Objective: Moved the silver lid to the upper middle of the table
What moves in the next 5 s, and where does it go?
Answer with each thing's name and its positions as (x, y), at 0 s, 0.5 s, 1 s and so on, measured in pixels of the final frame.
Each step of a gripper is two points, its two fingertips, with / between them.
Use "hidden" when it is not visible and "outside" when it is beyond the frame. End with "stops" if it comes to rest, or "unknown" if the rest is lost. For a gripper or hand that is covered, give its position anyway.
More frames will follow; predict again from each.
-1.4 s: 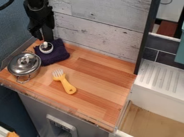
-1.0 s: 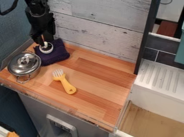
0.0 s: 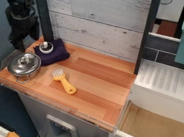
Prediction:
silver lid: (24, 63) (24, 63) (24, 63) (24, 64) (23, 66) (26, 60) (48, 48) (65, 48) (80, 56) (82, 61) (83, 64)
black robot gripper: (23, 51)/(37, 40) (13, 63)/(26, 51) (15, 67)/(27, 55) (18, 67)/(26, 58) (20, 66)/(25, 60) (23, 60)/(28, 55) (45, 47)/(50, 43) (63, 47)/(68, 43) (78, 56)/(83, 52) (79, 60)/(85, 57) (78, 64)/(87, 60)

